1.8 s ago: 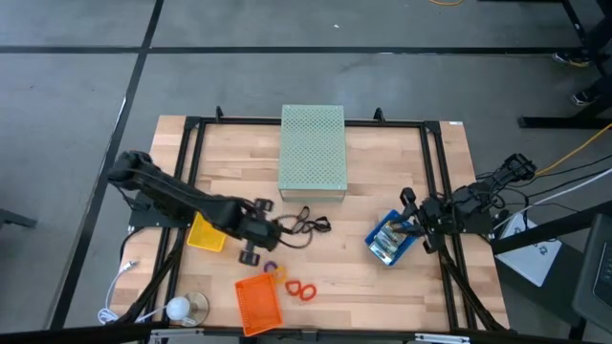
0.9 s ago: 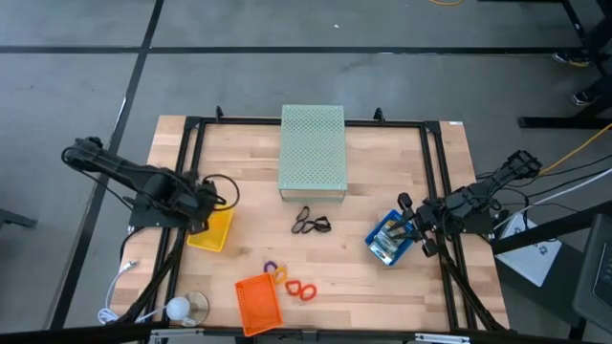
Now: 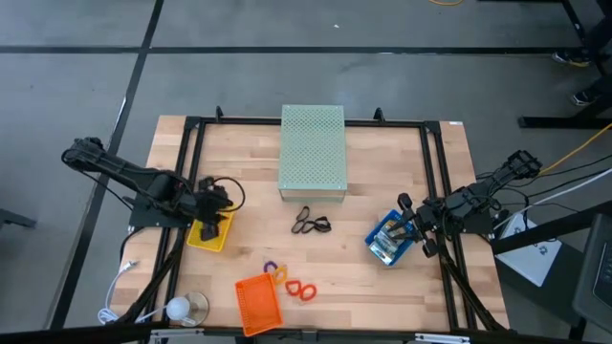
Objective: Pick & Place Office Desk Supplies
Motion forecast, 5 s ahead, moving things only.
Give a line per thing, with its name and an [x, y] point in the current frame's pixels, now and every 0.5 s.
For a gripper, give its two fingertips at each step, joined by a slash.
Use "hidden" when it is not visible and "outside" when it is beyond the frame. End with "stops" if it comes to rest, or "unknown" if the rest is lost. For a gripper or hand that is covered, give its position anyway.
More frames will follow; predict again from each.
orange hair tie: [279, 274] [279, 274] hidden hidden hidden hidden hidden [290, 246] [263, 216] [235, 200] [208, 204]
robot's left gripper: [228, 208]/[229, 217] [269, 235]/[268, 245] [284, 254]/[283, 263] [285, 264]/[284, 274] [282, 260]/[281, 269] [280, 262]/[280, 271] [286, 259]/[285, 259] [294, 235]/[294, 236] [271, 198]/[271, 198] [230, 192]/[230, 193] [207, 198]/[207, 198]

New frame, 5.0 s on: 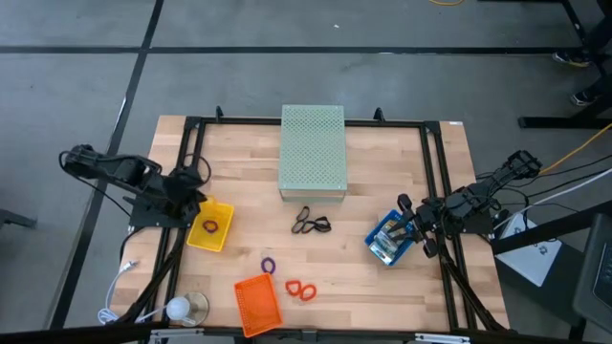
orange hair tie: [208, 204] hidden hidden hidden hidden hidden hidden hidden [214, 221] stops
purple hair tie: [268, 266] [268, 266] [268, 266] [268, 266] [268, 266] [268, 266] [268, 266] [267, 265] [273, 252] [291, 230] [262, 209]
robot's left gripper: [207, 198]/[207, 198] [210, 207]/[211, 208] [211, 210]/[213, 216] [243, 223]/[244, 230] [270, 231]/[270, 240] [275, 246]/[272, 254] [274, 254]/[270, 263] [271, 255]/[267, 263] [274, 247]/[273, 247] [285, 226]/[285, 226] [256, 203]/[256, 203]

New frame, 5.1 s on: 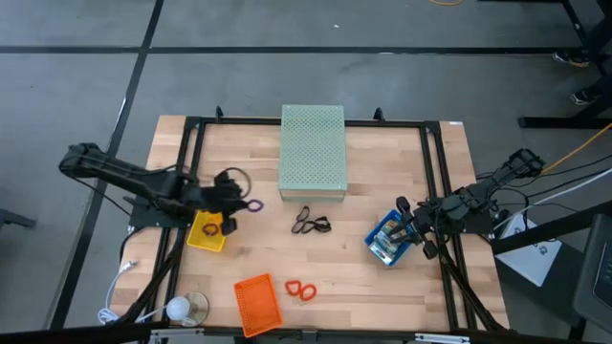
purple hair tie: [254, 205] [229, 218] [219, 220] [219, 225] hidden hidden hidden hidden hidden hidden hidden
robot's left gripper: [249, 206]/[249, 206] [217, 219]/[217, 219] [213, 217]/[213, 218] [221, 211]/[222, 219] [257, 226]/[257, 234] [289, 251]/[287, 258] [300, 268]/[298, 275] [296, 277]/[293, 283] [297, 271]/[296, 276] [308, 252]/[308, 253] [293, 221]/[293, 221]
robot's right gripper: [390, 242]/[387, 236] [390, 242]/[387, 236] [390, 242]/[387, 236] [390, 242]/[387, 236] [390, 227]/[387, 222] [385, 199]/[385, 194] [384, 202]/[385, 196] stops

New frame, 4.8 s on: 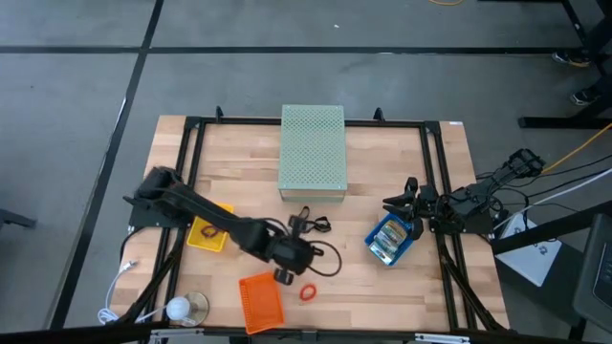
red hair tie: hidden [237, 202] hidden [218, 219] hidden hidden hidden hidden hidden hidden hidden
red hair tie: [308, 292] [308, 292] [308, 292] [308, 292] [308, 292] [308, 292] [308, 292] [308, 289] [309, 285] [309, 277] [299, 244]
robot's left gripper: [309, 244]/[309, 244] [256, 191]/[256, 191] [219, 201]/[219, 201] [216, 212]/[217, 215] [246, 210]/[248, 219] [284, 245]/[282, 255] [308, 273]/[305, 282] [314, 281]/[311, 291] [312, 274]/[310, 278] [321, 275]/[321, 275] [310, 234]/[310, 234]

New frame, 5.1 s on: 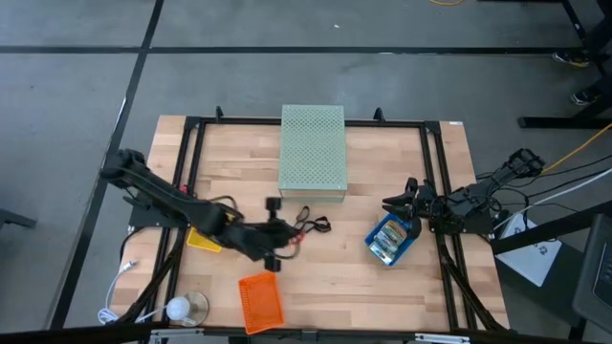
red hair tie: [296, 237] [257, 222] [231, 216] [225, 220] [222, 222] stops
robot's left gripper: [301, 227]/[301, 227] [255, 207]/[255, 208] [235, 208]/[235, 208] [231, 210]/[231, 210] [231, 214]/[231, 216] [218, 208]/[219, 210] [219, 209]/[221, 212] [245, 195]/[249, 204] [279, 187]/[281, 196] [299, 206]/[298, 213] [293, 227]/[292, 236]
robot's right gripper: [382, 206]/[383, 201] [382, 206]/[383, 201] [382, 206]/[383, 201] [382, 206]/[382, 201] [382, 206]/[382, 201] [382, 205]/[383, 199] [382, 205]/[383, 199] [388, 196]/[388, 191] [370, 201]/[371, 195] [339, 214]/[340, 208] [331, 224]/[331, 218]

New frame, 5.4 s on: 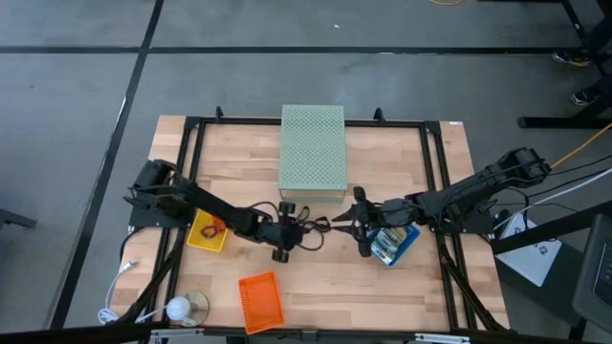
black hair tie: [298, 226] hidden hidden [296, 224] hidden hidden hidden hidden hidden hidden [255, 298]
robot's left gripper: [302, 227]/[301, 235] [299, 225]/[298, 232] [296, 230]/[296, 235] [292, 233]/[292, 233] [274, 268]/[274, 268] [255, 299]/[255, 299] [257, 299]/[257, 300] [260, 294]/[256, 303] [268, 302]/[262, 312] [301, 252]/[298, 262] [308, 224]/[306, 232]

